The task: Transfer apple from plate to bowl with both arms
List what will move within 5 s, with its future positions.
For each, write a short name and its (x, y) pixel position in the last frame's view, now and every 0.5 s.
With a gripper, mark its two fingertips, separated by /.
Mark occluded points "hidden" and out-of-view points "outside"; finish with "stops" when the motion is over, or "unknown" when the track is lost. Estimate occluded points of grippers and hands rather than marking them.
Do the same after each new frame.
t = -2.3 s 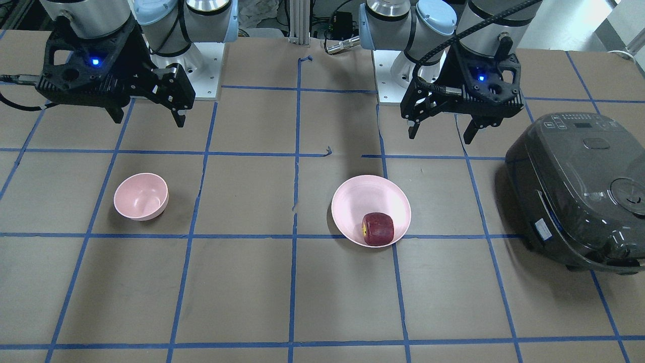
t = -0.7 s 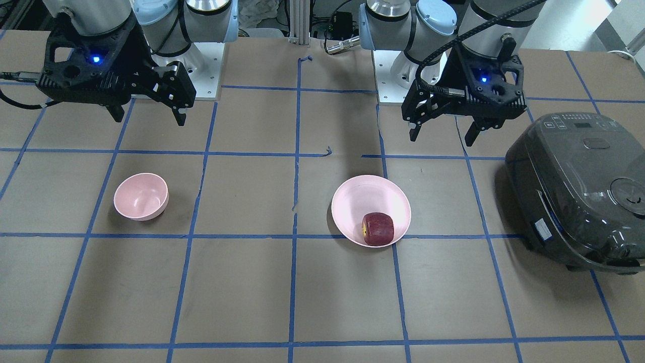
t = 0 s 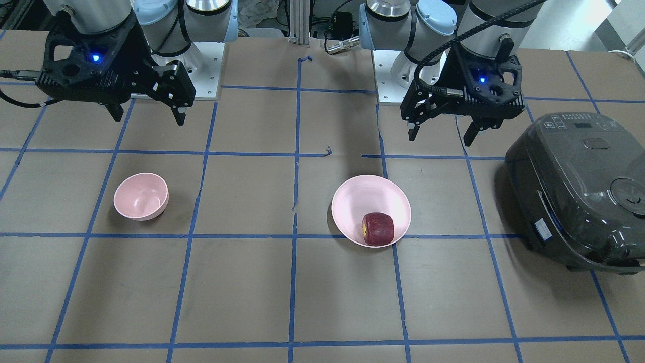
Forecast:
small pink bowl: (141, 197) (141, 197) (141, 197) (141, 197) (141, 197) (141, 197) (141, 197) (141, 197) (141, 196) (145, 196) (183, 200)
robot's left gripper: (463, 143)/(413, 139) (462, 145)/(412, 141) (462, 145)/(412, 141) (461, 149)/(411, 145) (449, 188)/(403, 185) (421, 220)/(382, 218) (415, 230)/(377, 229) (401, 233)/(365, 233) (394, 234)/(359, 234) (386, 237)/(362, 237) (386, 236)/(360, 235)
robot's right gripper: (180, 120)/(123, 117) (180, 120)/(123, 117) (180, 120)/(123, 117) (180, 120)/(123, 117) (180, 120)/(123, 117) (178, 124)/(122, 122) (142, 156)/(91, 155) (135, 193)/(97, 191) (136, 196)/(113, 196) (121, 198)/(119, 198) (142, 206)/(140, 206)

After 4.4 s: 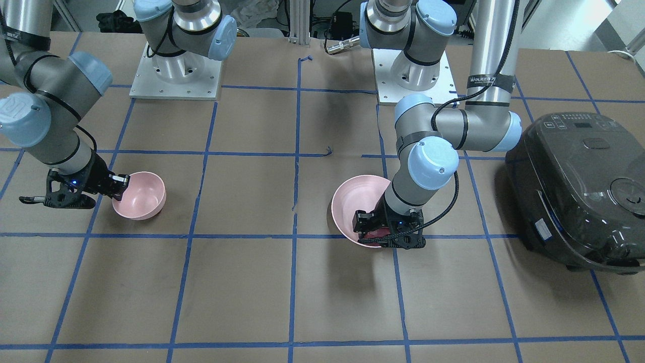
dark red apple: (378, 228) (376, 226) (374, 222) (374, 218) (374, 213) (329, 204) (285, 196) (246, 189) (243, 194) stops
small pink bowl: (139, 196) (178, 199) (210, 201) (224, 199) (239, 198) stops
robot's left gripper: (388, 237)/(360, 236) (387, 238)/(361, 237) (387, 227)/(358, 225) (388, 218)/(358, 216) (386, 218)/(357, 217) (346, 219)/(316, 217) (285, 203)/(255, 201) (259, 195)/(230, 193) (251, 197)/(224, 197) (253, 202)/(227, 201) (260, 202)/(221, 199)
robot's right gripper: (122, 198)/(118, 198) (134, 205)/(132, 205) (203, 199)/(201, 199) (219, 196)/(217, 196) (208, 200)/(177, 196) (175, 146)/(125, 138) (168, 103)/(115, 96) (164, 114)/(110, 108) (159, 116)/(104, 108) stops

